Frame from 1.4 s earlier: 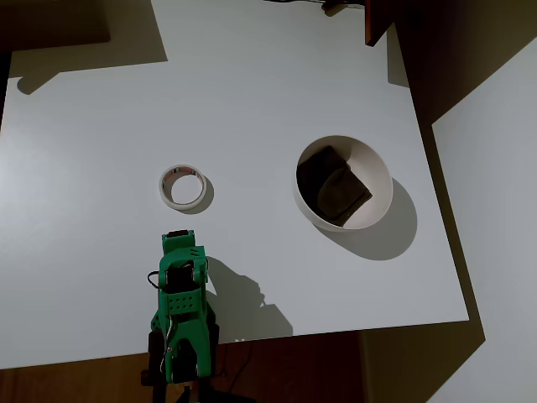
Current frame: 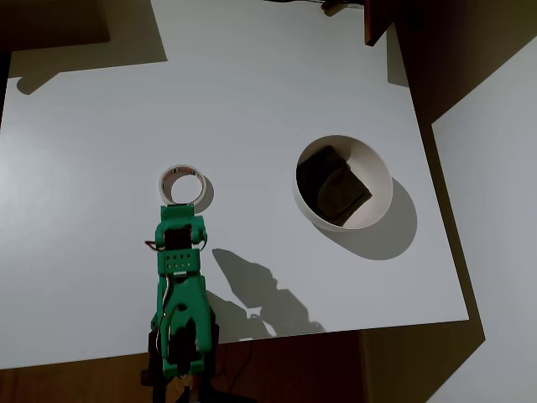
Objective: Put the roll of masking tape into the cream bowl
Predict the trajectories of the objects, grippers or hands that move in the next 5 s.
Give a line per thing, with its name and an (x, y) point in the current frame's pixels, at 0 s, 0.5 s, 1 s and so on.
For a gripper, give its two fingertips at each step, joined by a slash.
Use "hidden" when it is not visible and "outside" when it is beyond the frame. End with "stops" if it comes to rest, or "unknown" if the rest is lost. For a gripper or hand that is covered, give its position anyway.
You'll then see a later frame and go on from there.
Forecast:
roll of masking tape: (183, 187) (183, 187) (183, 187) (183, 187) (177, 188) (183, 179) (227, 174) (281, 165) (332, 164) (349, 182) (342, 193)
gripper: (183, 219)/(183, 219) (187, 212)/(189, 195) (188, 212)/(189, 198) (185, 214)/(186, 201) (184, 213)/(184, 211) (180, 201)/(181, 198) (200, 204)/(201, 202) (275, 184)/(277, 182) (326, 175)/(328, 173) (340, 197)/(342, 196) (344, 198)/(354, 194)

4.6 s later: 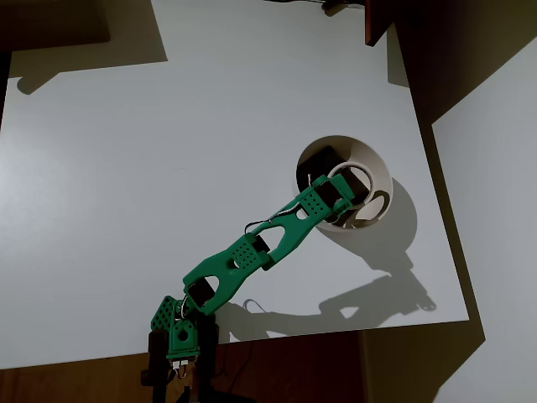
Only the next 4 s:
roll of masking tape: (350, 186) (340, 195) stops
gripper: (341, 198)/(343, 197) (343, 198)/(346, 197) (313, 166)/(313, 166) (224, 137)/(224, 137) (176, 184)/(176, 184) (176, 214)/(176, 214) (181, 232)/(181, 232) (183, 239)/(183, 239) (183, 239)/(183, 238)

